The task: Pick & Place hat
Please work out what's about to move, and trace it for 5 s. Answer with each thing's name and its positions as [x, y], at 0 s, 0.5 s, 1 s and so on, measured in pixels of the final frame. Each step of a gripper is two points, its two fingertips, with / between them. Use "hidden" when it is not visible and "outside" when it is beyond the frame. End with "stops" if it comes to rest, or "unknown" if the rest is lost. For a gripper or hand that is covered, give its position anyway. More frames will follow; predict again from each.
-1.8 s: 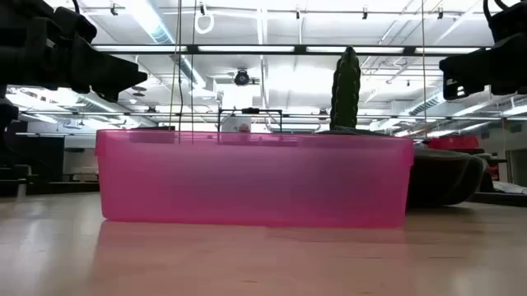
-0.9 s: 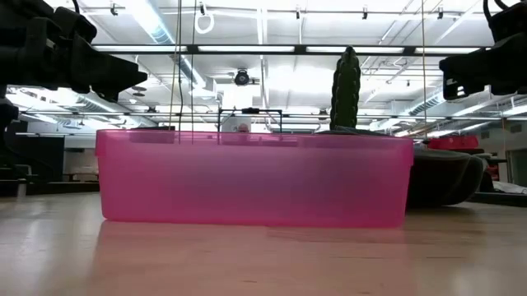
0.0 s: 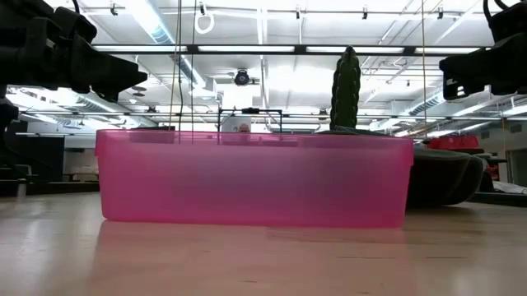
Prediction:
robot's right gripper: [443, 65]/[439, 67] [443, 65]/[438, 67] [443, 65]/[439, 67] [443, 65]/[439, 67] [443, 65]/[439, 67] [443, 65]/[438, 67] [445, 10]/[441, 13] outside outside [421, 39]/[420, 40] [417, 89]/[416, 90]

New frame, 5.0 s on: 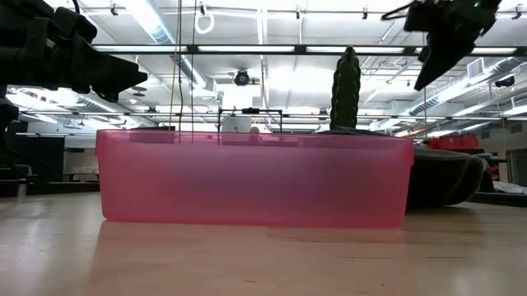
dark blue slipper: [403, 168] [403, 168] [403, 168] [401, 168] [375, 136] [335, 84] [285, 62] [259, 95] [262, 130] hidden hidden
dark gray slipper: [390, 170] [390, 170] [390, 170] [385, 170] [381, 170] stops
robot's right gripper: [417, 89]/[416, 90] [405, 122]/[399, 125] [412, 142]/[399, 148] [402, 150]/[398, 151] [396, 136]/[396, 136] [355, 75]/[355, 75] [293, 66]/[293, 66] [273, 103]/[273, 103] [281, 131]/[281, 130] [287, 133]/[283, 124] [324, 113]/[317, 110]

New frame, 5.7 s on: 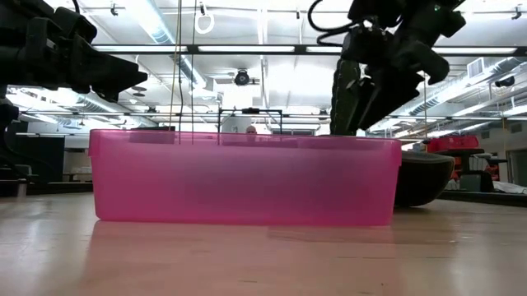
dark gray slipper: [379, 170] [379, 170] [379, 172] [376, 167] [348, 146] [314, 121] [280, 97] [269, 111] [254, 160] [249, 169] [249, 169]
robot's right gripper: [363, 127]/[352, 129] [374, 132]/[362, 137] [376, 148]/[362, 151] [379, 155]/[378, 155] [383, 128]/[382, 128] [340, 41]/[340, 41] [302, 76]/[302, 75] [298, 109]/[296, 108] [320, 106]/[298, 98] [409, 17]/[377, 40] outside

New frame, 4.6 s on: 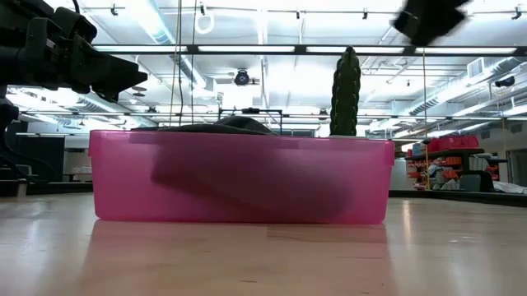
robot's right gripper: [449, 15]/[415, 47] outside outside outside outside outside outside outside outside outside outside

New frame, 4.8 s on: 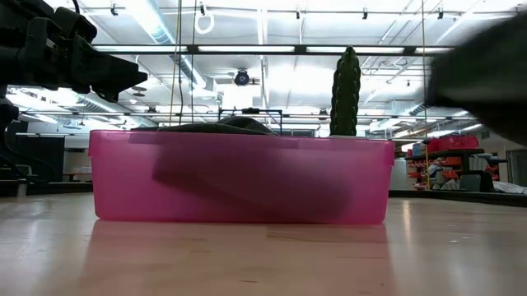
dark gray slipper: [506, 82] [401, 70] [295, 58] [270, 84] [265, 119] [260, 154] [258, 160] stops
robot's left gripper: [147, 76]/[138, 67] [147, 76]/[138, 67] [147, 76]/[138, 67] [147, 76]/[138, 67] [147, 76]/[138, 67] [147, 76]/[138, 67] [147, 76]/[138, 67] [147, 76]/[138, 67] [147, 76]/[138, 64] [147, 76]/[138, 63] [147, 64]/[138, 49]
robot's right gripper: outside [392, 32]/[392, 32] [320, 58]/[320, 58] [303, 83]/[303, 83] [287, 177]/[287, 177] [287, 171]/[281, 169] [294, 107]/[268, 99] [233, 36]/[237, 54] outside outside outside

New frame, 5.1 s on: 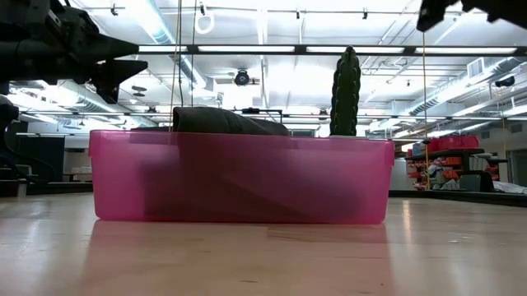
robot's left gripper: [147, 63]/[138, 48] [146, 48]/[137, 31] [149, 57]/[144, 40] [149, 57]/[143, 40] [140, 28]/[128, 8] outside outside outside outside outside outside
robot's right gripper: outside outside outside [444, 64]/[422, 72] [433, 74]/[416, 81] stops

